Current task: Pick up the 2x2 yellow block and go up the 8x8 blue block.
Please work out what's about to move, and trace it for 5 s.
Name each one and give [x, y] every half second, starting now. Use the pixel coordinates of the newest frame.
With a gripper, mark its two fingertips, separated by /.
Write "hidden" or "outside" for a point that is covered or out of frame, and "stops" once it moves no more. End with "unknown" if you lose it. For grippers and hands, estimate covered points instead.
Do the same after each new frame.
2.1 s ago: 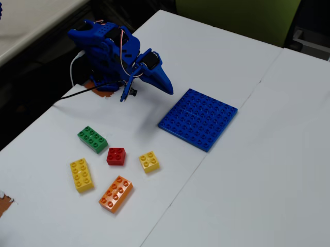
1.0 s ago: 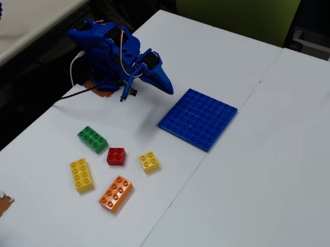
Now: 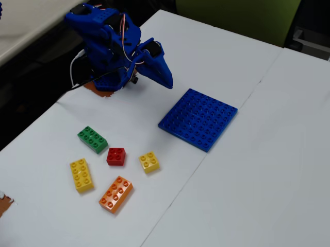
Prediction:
yellow 2x2 block: [149, 162] [149, 162] [149, 162] [149, 162] [149, 162] [149, 162] [149, 162] [149, 162] [147, 163] hidden [148, 95]
blue gripper: [170, 89]/[172, 87] [170, 95]/[174, 92] [153, 126]/[159, 124] [141, 150]/[156, 143] [140, 157]/[159, 150] [140, 162]/[160, 156] [140, 164]/[159, 158] [140, 166]/[158, 161] [139, 162]/[155, 158] [137, 135]/[153, 130] [140, 102]/[157, 94]

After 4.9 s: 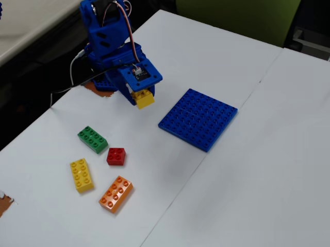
yellow 2x2 block: [143, 98] [168, 80] [185, 78] [193, 86] [197, 91] stops
blue gripper: [135, 105]/[153, 98] [161, 88]/[175, 77] [179, 86]/[190, 74] [189, 95]/[198, 82] [192, 100]/[201, 87] stops

